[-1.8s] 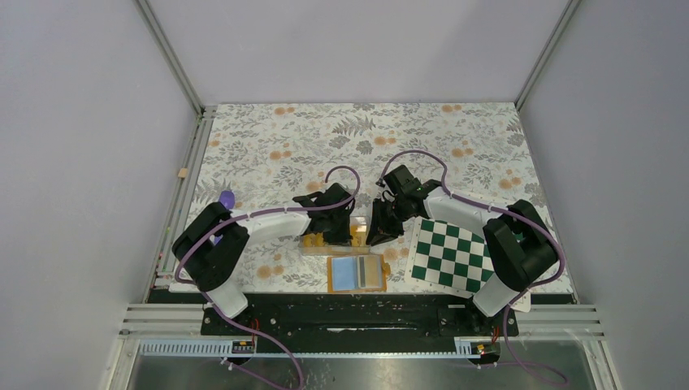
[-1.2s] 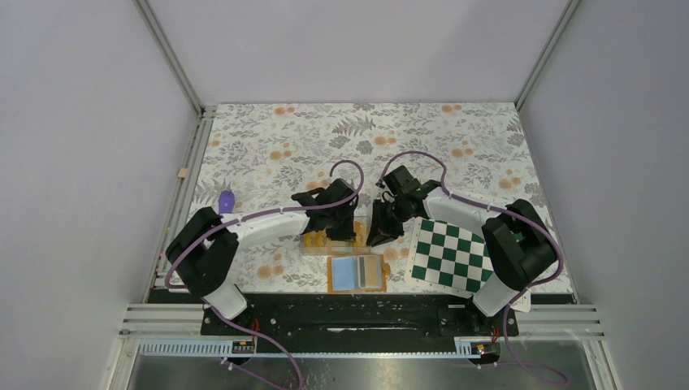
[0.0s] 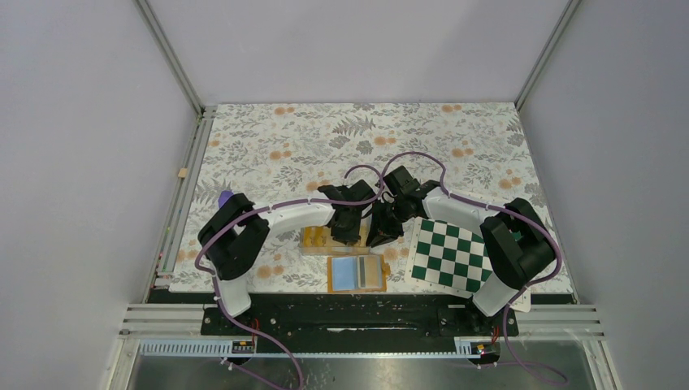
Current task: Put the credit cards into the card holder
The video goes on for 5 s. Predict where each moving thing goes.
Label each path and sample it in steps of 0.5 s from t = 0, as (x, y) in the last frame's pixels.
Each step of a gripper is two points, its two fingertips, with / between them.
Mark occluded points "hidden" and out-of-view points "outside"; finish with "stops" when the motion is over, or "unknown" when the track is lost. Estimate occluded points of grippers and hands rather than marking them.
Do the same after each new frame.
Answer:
gold credit card: (355, 233) (355, 233) (355, 233) (355, 233) (355, 233) (355, 233) (355, 233) (355, 233) (357, 232) (354, 209) (354, 234)
robot's left gripper: (347, 242)/(352, 242) (351, 242)/(352, 242) (350, 241)/(356, 241) (351, 241)/(357, 241) (352, 241)/(354, 241) (352, 241)/(354, 241) (357, 237)/(358, 237) (364, 235)/(366, 235) (361, 243)/(362, 243) (357, 225)/(358, 225) (351, 234)/(352, 234)
robot's right gripper: (367, 244)/(370, 245) (367, 244)/(370, 245) (367, 245)/(370, 245) (367, 245)/(370, 245) (368, 245)/(371, 246) (368, 245)/(371, 246) (368, 246)/(371, 246) (368, 245)/(371, 246) (368, 245)/(371, 246) (367, 230)/(380, 234) (376, 231)/(389, 235)

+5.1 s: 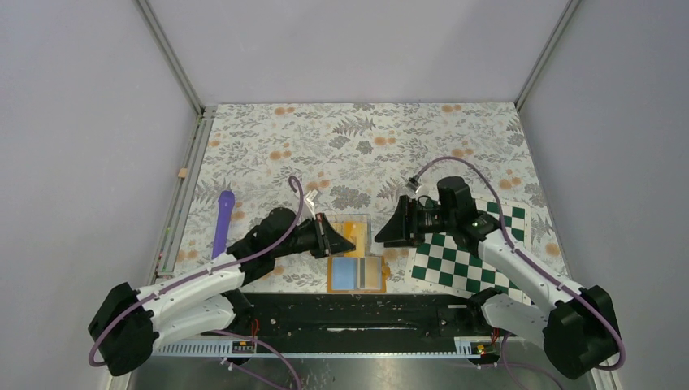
clear plastic card box: (336, 233) (336, 233) (336, 233) (337, 222) (338, 208) (339, 195) stops
orange card holder: (357, 274) (357, 274) (357, 274) (357, 274) (357, 274) (357, 274) (357, 274) (361, 273) (372, 272) (383, 271) (388, 270)
gold credit card: (354, 239) (362, 239) (367, 244) (375, 250) (383, 256) (390, 262) (391, 262) (392, 263) (394, 264) (395, 265) (394, 258)
robot's left gripper: (355, 245)/(355, 245) (366, 246)/(366, 246) (356, 249)/(362, 246) (334, 257)/(344, 255) (336, 248)/(347, 248) (341, 218)/(353, 217) (339, 223)/(354, 223) (318, 271)/(333, 267) (347, 281)/(356, 276) (351, 279)/(361, 274) (358, 277)/(364, 275)
robot's right gripper: (375, 238)/(383, 243) (368, 235)/(370, 239) (369, 241)/(369, 241) (386, 244)/(386, 244) (388, 248)/(388, 248) (391, 256)/(391, 256) (394, 260)/(394, 260) (389, 258)/(389, 258) (390, 262)/(390, 262) (392, 261)/(392, 261) (392, 251)/(392, 251)

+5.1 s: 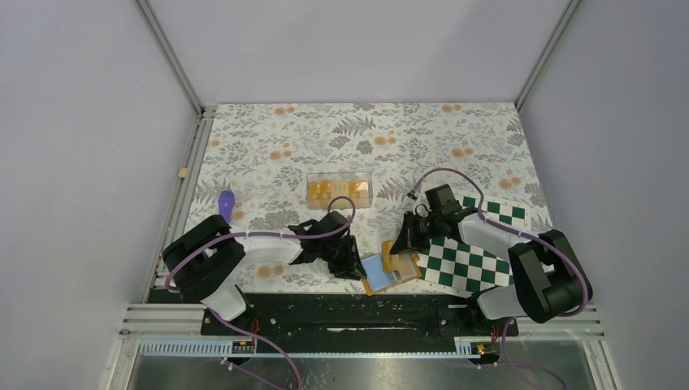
orange card holder: (390, 270) (391, 270) (392, 270) (393, 271) (394, 273) (392, 276) (392, 277) (391, 279) (393, 280) (394, 282) (385, 289)
gold credit card: (394, 256) (396, 255) (398, 254) (399, 259) (401, 267) (401, 272) (399, 274) (392, 277) (392, 279) (390, 281) (379, 286)
robot's right gripper: (391, 252)/(391, 252) (395, 250)/(395, 250) (397, 247)/(397, 247) (395, 255)/(395, 255) (394, 264)/(394, 264) (395, 268)/(395, 268) (393, 271)/(393, 271) (387, 274)/(387, 274) (384, 273)/(395, 277) (383, 277)/(394, 280) (374, 285)/(382, 288)

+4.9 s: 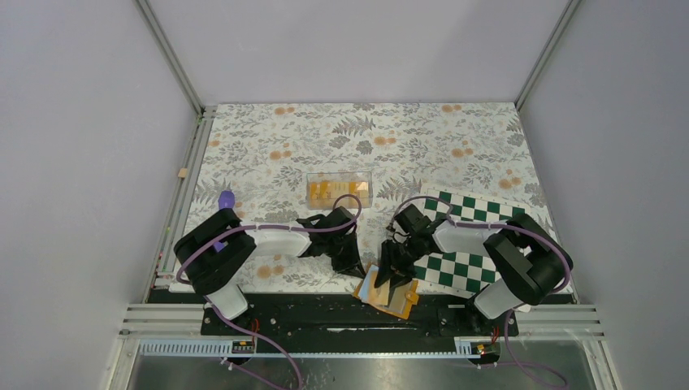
orange card holder: (386, 291) (377, 271) (381, 270) (381, 270) (376, 271) (377, 271) (379, 270) (384, 269) (388, 270) (381, 270) (372, 269)
gold credit card: (380, 288) (370, 272) (372, 270) (367, 270) (366, 269) (365, 269) (368, 267) (377, 266) hidden hidden hidden
robot's left gripper: (365, 276)/(365, 276) (349, 277)/(350, 277) (350, 278)/(352, 277) (353, 278)/(355, 278) (340, 277)/(351, 274) (346, 272)/(357, 266) (351, 270)/(360, 264) (362, 273)/(370, 269) (374, 266)/(382, 262) (369, 266)/(370, 266) (348, 266)/(349, 266)
robot's right gripper: (375, 286)/(382, 289) (364, 261)/(370, 262) (372, 265)/(384, 266) (374, 270)/(376, 270) (369, 267)/(375, 267) (379, 273)/(380, 273) (379, 277)/(379, 277) (379, 277)/(379, 277) (378, 278)/(378, 278) (379, 277)/(379, 277) (385, 269)/(391, 268)

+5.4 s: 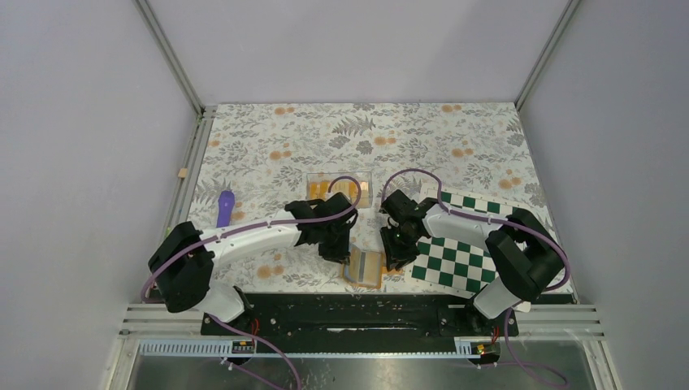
robot's left gripper: (345, 262)/(348, 262) (354, 265)/(367, 265) (367, 276)/(381, 275) (362, 276)/(371, 276) (362, 276)/(364, 276) (362, 276)/(364, 277) (362, 276)/(367, 277) (361, 273)/(367, 270) (368, 269)/(372, 267) (370, 267)/(371, 267) (365, 264)/(366, 264)
robot's right gripper: (388, 269)/(395, 268) (384, 269)/(391, 268) (386, 264)/(394, 264) (391, 261)/(400, 261) (384, 265)/(390, 266) (375, 263)/(381, 265) (374, 264)/(378, 266) stops

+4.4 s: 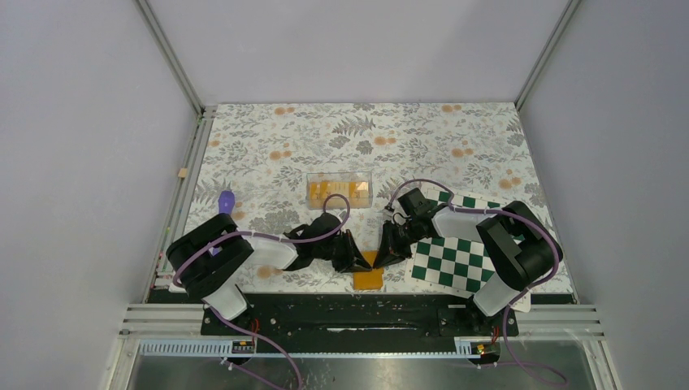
robot's right gripper: (374, 266)/(375, 266) (373, 263)/(375, 263) (366, 253)/(368, 254) (367, 259)/(368, 259) stops

